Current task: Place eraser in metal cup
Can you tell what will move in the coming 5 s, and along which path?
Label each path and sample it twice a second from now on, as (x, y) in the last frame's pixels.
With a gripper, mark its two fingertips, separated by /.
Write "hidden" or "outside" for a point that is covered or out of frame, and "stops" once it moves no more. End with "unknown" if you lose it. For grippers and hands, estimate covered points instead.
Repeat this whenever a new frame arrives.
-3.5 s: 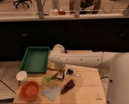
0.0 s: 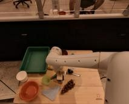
white eraser: (60, 76) (60, 77) (59, 77) (59, 77) (58, 76) (58, 76) (59, 77) (59, 78) (58, 78) (54, 75) (52, 76)
robot's right gripper: (60, 73)/(59, 73) (59, 73)/(59, 73) (59, 73)/(58, 74) (59, 73)/(58, 73) (58, 73)/(58, 73) (58, 73)/(57, 73) (61, 74)/(56, 74) (66, 74)/(53, 75) (68, 75)/(53, 75) stops

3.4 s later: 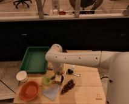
white eraser: (58, 77) (59, 78) (55, 75) (52, 76) stops
robot's right gripper: (65, 74)/(54, 75) (67, 75)/(53, 75) stops

